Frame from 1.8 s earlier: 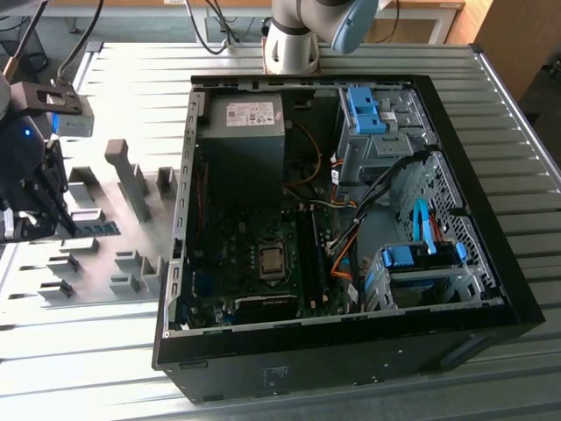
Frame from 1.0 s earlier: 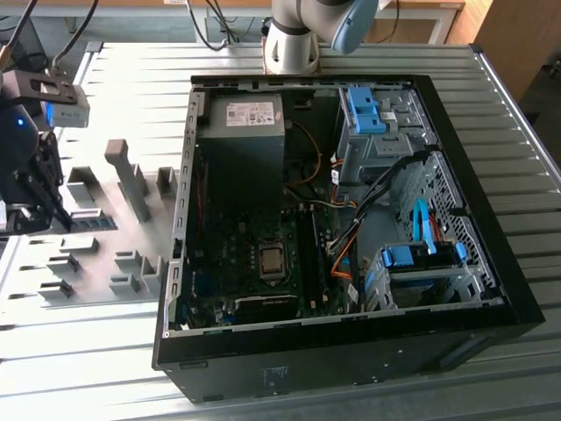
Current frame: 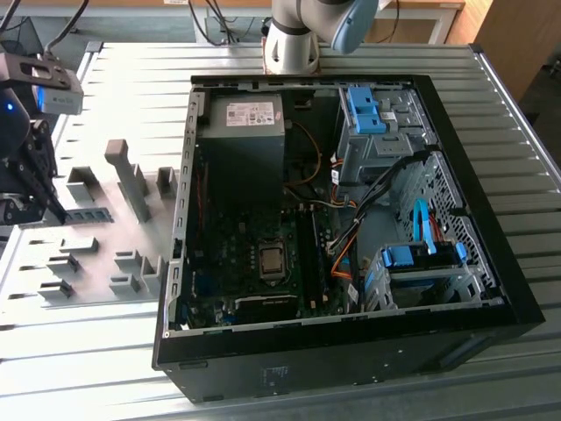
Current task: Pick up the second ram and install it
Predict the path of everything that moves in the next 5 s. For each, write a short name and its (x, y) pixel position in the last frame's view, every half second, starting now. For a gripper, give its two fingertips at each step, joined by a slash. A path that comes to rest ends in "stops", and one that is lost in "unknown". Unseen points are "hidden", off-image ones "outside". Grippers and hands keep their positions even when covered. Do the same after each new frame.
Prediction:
blue RAM stick: (61, 218) (58, 214) (55, 210) (52, 206) (48, 201) (44, 195) (38, 189) (33, 183) (28, 176) (24, 170) (18, 163)
black two-finger gripper: (58, 222)/(60, 218) (54, 218)/(56, 214) (51, 214)/(53, 210) (47, 210)/(49, 206) (44, 206)/(45, 202) (39, 200)/(41, 196) (33, 194)/(35, 190) (28, 188)/(29, 184) (23, 182)/(25, 177) (18, 175)/(19, 171) (12, 169)/(14, 164)

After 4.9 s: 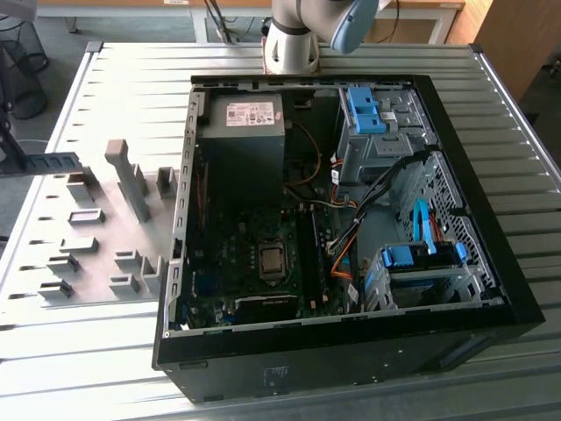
blue RAM stick: (19, 165) (13, 157) (8, 150) (5, 144) (2, 139) (0, 135) (0, 135) (2, 135) (5, 135) (9, 135) (13, 134)
black two-finger gripper: (13, 170)/(15, 166) (7, 162)/(9, 158) (4, 157)/(5, 153) outside outside outside outside outside (1, 140)/(2, 136) (4, 140)/(5, 136) (8, 140)/(10, 136)

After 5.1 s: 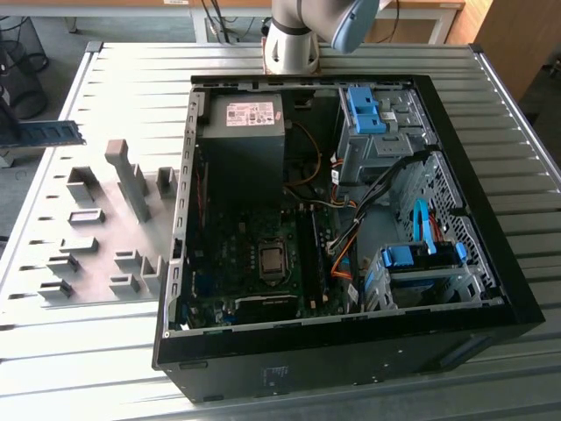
blue RAM stick: (14, 134) (16, 134) (17, 134) (19, 134) (21, 134) (23, 134) (26, 134) (28, 134) (31, 134) (34, 134) (38, 134)
black two-finger gripper: (9, 140)/(10, 136) (10, 140)/(12, 136) (12, 140)/(14, 136) (14, 140)/(16, 135) (17, 140)/(18, 135) (19, 139)/(21, 135) (21, 139)/(23, 135) (24, 139)/(26, 135) (26, 139)/(28, 135) (30, 139)/(31, 135) (33, 139)/(35, 135)

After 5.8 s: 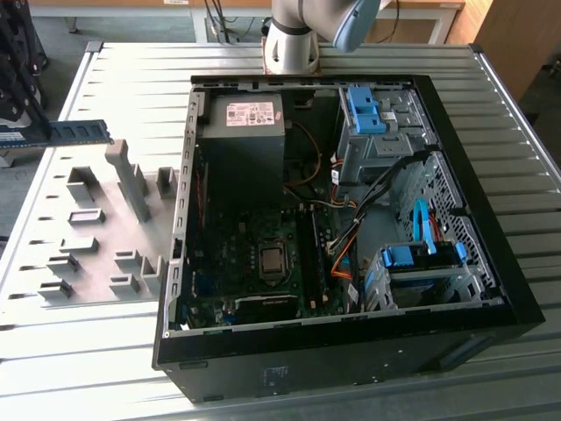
blue RAM stick: (43, 134) (47, 134) (51, 134) (54, 133) (59, 133) (63, 133) (69, 133) (77, 133) (87, 133) (96, 132) (105, 132)
black two-finger gripper: (39, 139)/(40, 134) (42, 139)/(44, 134) (46, 139)/(48, 134) (50, 139)/(52, 134) (54, 139)/(56, 134) (58, 138)/(60, 134) (64, 138)/(66, 134) (72, 138)/(74, 133) (81, 137)/(83, 133) (90, 137)/(92, 133) (99, 137)/(101, 133)

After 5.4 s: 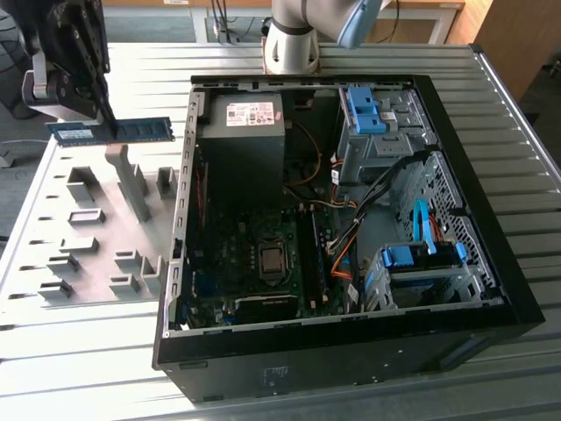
blue RAM stick: (112, 132) (120, 131) (128, 131) (136, 131) (145, 131) (152, 130) (161, 129) (171, 129) (180, 129) (189, 129) (198, 128)
black two-finger gripper: (106, 137)/(108, 132) (114, 137)/(116, 132) (123, 136)/(124, 132) (131, 136)/(133, 132) (139, 136)/(141, 132) (147, 135)/(148, 131) (156, 135)/(158, 131) (166, 135)/(167, 131) (175, 134)/(176, 130) (184, 134)/(185, 130) (193, 134)/(194, 130)

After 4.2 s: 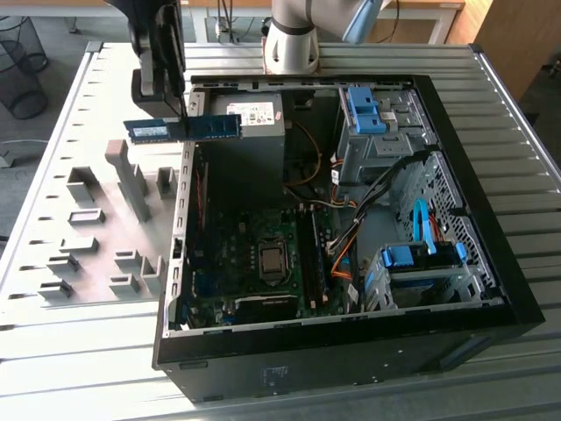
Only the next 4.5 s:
blue RAM stick: (184, 129) (193, 128) (202, 128) (210, 127) (219, 127) (229, 127) (238, 126) (249, 126) (259, 126) (268, 125)
black two-finger gripper: (179, 134)/(180, 130) (188, 134)/(188, 130) (197, 134)/(197, 130) (206, 134)/(207, 129) (215, 133)/(216, 129) (225, 133)/(225, 128) (234, 132)/(235, 128) (245, 132)/(246, 127) (256, 132)/(256, 127) (266, 132)/(266, 127)

